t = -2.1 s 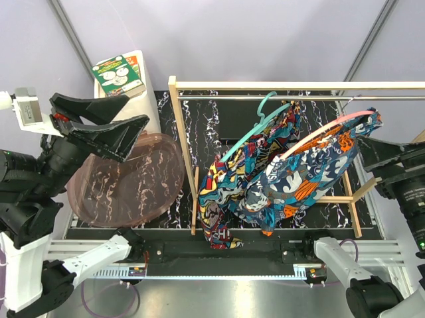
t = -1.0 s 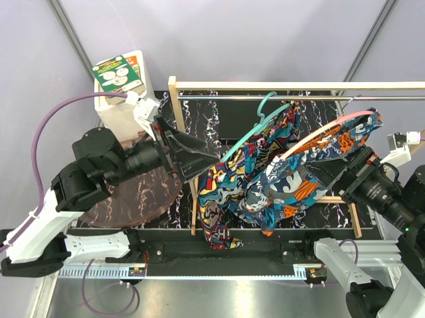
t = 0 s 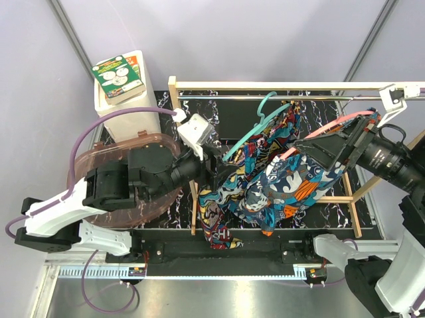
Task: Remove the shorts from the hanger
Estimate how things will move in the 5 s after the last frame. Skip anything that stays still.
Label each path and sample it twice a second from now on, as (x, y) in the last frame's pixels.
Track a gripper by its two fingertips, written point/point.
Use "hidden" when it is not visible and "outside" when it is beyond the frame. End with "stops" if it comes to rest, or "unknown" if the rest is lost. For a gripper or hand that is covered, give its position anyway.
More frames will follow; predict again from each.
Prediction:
multicolored comic-print shorts: (243, 172) (243, 171) (241, 169) (238, 168) (236, 166) (235, 165) (234, 166) (234, 168) (226, 171) (219, 182) (218, 184)
teal plastic hanger: (256, 131) (255, 128) (251, 128) (244, 127) (244, 126) (245, 124) (248, 124) (250, 127) (237, 131) (241, 146) (243, 147)
blue and orange patterned shorts: (302, 176) (302, 176) (302, 176) (302, 176) (302, 176) (302, 177) (303, 178) (303, 178) (303, 178) (300, 178) (290, 178)
pink hanger: (327, 130) (327, 130) (327, 130) (327, 130) (327, 130) (327, 130) (327, 130) (327, 130) (327, 130) (319, 128) (301, 127)
robot's left gripper: (221, 152)/(236, 165) (230, 158)/(233, 160) (226, 155)/(229, 157) (219, 145)/(221, 148) (216, 139)/(219, 142) (214, 134)/(216, 137) (212, 130)/(215, 134) (215, 137)/(217, 141) (202, 144)/(204, 148) (205, 159)/(207, 162) (209, 159)/(211, 163)
robot's right gripper: (296, 143)/(310, 141) (296, 144)/(309, 139) (296, 146)/(311, 139) (296, 141)/(312, 136) (294, 138)/(311, 135) (291, 136)/(308, 134) (290, 136)/(307, 134) (292, 138)/(307, 134) (289, 142)/(302, 137) (275, 136)/(286, 134) (243, 130)/(262, 127)

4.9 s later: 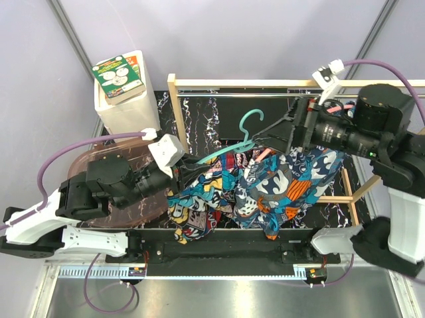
teal plastic hanger: (243, 149) (243, 143) (241, 141) (241, 140) (244, 142) (247, 144) (249, 144) stops
blue and orange patterned shorts: (294, 179) (283, 176) (280, 177) (280, 178) (280, 178) (280, 179) stops
pink hanger: (305, 127) (291, 126) (290, 126) (291, 126) (292, 128) (297, 130) (300, 132) stops
robot's left gripper: (207, 161)/(209, 164) (207, 157)/(209, 160) (205, 155)/(208, 158) (206, 154)/(208, 157) (208, 156)/(210, 159) (212, 158)/(214, 162) (216, 156)/(219, 160) (180, 138)/(192, 157) (193, 144)/(203, 157) (194, 147)/(199, 154) (198, 147)/(201, 151)
robot's right gripper: (253, 138)/(271, 136) (245, 128)/(268, 126) (264, 125)/(279, 115) (234, 118)/(250, 110) (245, 127)/(259, 118) (245, 132)/(255, 125) (251, 130)/(251, 130) stops

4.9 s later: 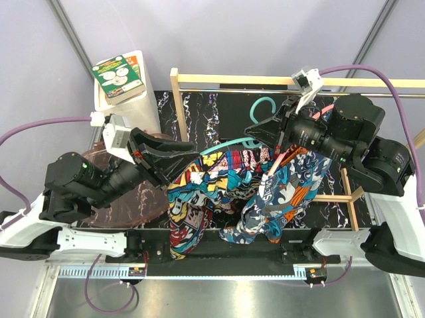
multicolored comic-print shorts: (216, 190) (218, 191) (223, 194) (229, 199) (224, 204) (201, 197) (173, 182) (155, 165) (132, 150) (114, 133) (102, 138)
teal plastic hanger: (251, 144) (258, 143) (264, 135) (257, 130) (252, 128) (252, 126) (253, 126) (253, 127) (249, 128) (246, 128) (245, 129)
pink hanger: (301, 133) (304, 134) (312, 134) (314, 134) (310, 132) stops
robot's left gripper: (196, 145)/(200, 152) (195, 149)/(195, 149) (189, 157)/(189, 157) (196, 165)/(196, 165) (220, 165)/(220, 165) (168, 146)/(168, 146) (137, 104)/(137, 104) (105, 72)/(105, 72) (50, 40)/(50, 40) (29, 14)/(29, 14) outside
robot's right gripper: (250, 129)/(251, 129) (258, 127)/(258, 127) (285, 119)/(285, 119) (280, 111)/(280, 111) (269, 103)/(269, 103) (277, 101)/(277, 101) (278, 100)/(278, 100) (276, 103)/(276, 103) (273, 104)/(273, 104) (269, 105)/(269, 105) (269, 105)/(269, 105)

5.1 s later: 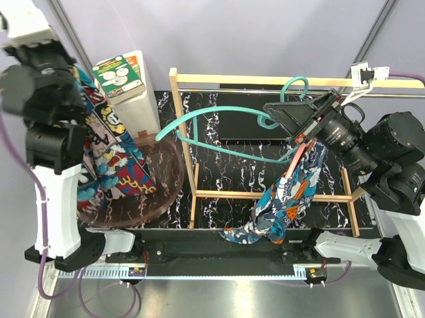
multicolored comic-print shorts: (100, 146) (124, 163) (137, 183) stops
teal plastic hanger: (245, 129) (246, 127) (246, 134) (237, 152) (225, 166) (219, 161) (221, 157) (221, 160) (218, 163) (211, 160) (207, 149)
pink hanger: (310, 134) (311, 134) (313, 135) (310, 133) (307, 130) (306, 128) (308, 130) (309, 131) (308, 130) (307, 128) (306, 127)
robot's left gripper: (32, 25)/(32, 25) (84, 89)/(84, 89) (108, 132)/(129, 119) (137, 125)/(152, 128) (166, 136)/(168, 147) (189, 152)/(190, 164) (194, 148)/(200, 158) (184, 141)/(193, 156) (206, 153)/(209, 159) (196, 153)/(197, 154) (188, 147)/(189, 147)
robot's right gripper: (269, 105)/(269, 105) (270, 104)/(270, 104) (271, 107)/(271, 107) (254, 124)/(254, 124) (235, 140)/(235, 140) (228, 134)/(228, 134) (230, 134)/(230, 134) (228, 138)/(228, 138) (226, 139)/(226, 139) (220, 140)/(235, 123) (260, 134)/(275, 116)

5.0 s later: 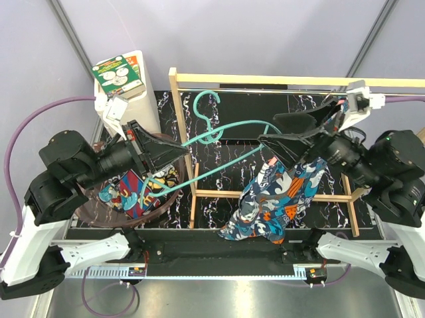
teal plastic hanger: (207, 149) (208, 135) (214, 127) (211, 131) (203, 130) (211, 136) (209, 135) (200, 135) (197, 129) (201, 127) (201, 124)
robot's left gripper: (188, 147)/(189, 147) (187, 135)/(188, 135) (193, 126)/(193, 125) (189, 132)/(190, 132) (179, 137)/(186, 139) (168, 110)/(175, 124) (267, 130)/(276, 151) (264, 141)/(277, 163) (263, 152)/(275, 172) (268, 158)/(273, 166) (271, 158)/(274, 161)
robot's right gripper: (260, 134)/(275, 116) (259, 131)/(274, 112) (259, 132)/(273, 113) (260, 132)/(275, 113) (272, 119)/(292, 109) (307, 109)/(327, 108) (327, 113)/(344, 121) (317, 115)/(335, 124) (309, 116)/(328, 123) (311, 118)/(331, 125) (317, 119)/(335, 126)

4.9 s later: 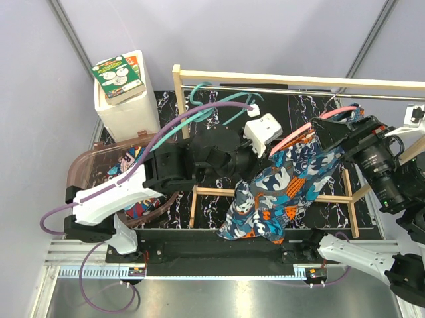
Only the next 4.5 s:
teal plastic hanger: (201, 123) (202, 128) (201, 133) (204, 128) (198, 105) (186, 112) (193, 112) (194, 113) (186, 118) (191, 112)
blue and orange patterned shorts: (288, 180) (282, 179) (275, 182) (277, 182) (278, 183) (281, 183) (287, 185) (287, 188) (285, 188) (284, 191)
robot's left gripper: (270, 158)/(273, 161) (269, 152)/(271, 154) (274, 143)/(276, 144) (276, 138)/(277, 138) (268, 138)/(269, 138) (269, 136)/(270, 135) (269, 138)/(269, 138) (269, 143)/(269, 142) (263, 145)/(262, 145) (263, 140)/(262, 139)
robot's right gripper: (314, 118)/(334, 125) (340, 122)/(354, 125) (347, 121)/(361, 123) (364, 118)/(377, 124) (372, 119)/(384, 127) (335, 116)/(353, 122) (355, 118)/(372, 126) (379, 114)/(392, 124) (360, 107)/(374, 115) (355, 106)/(370, 113)

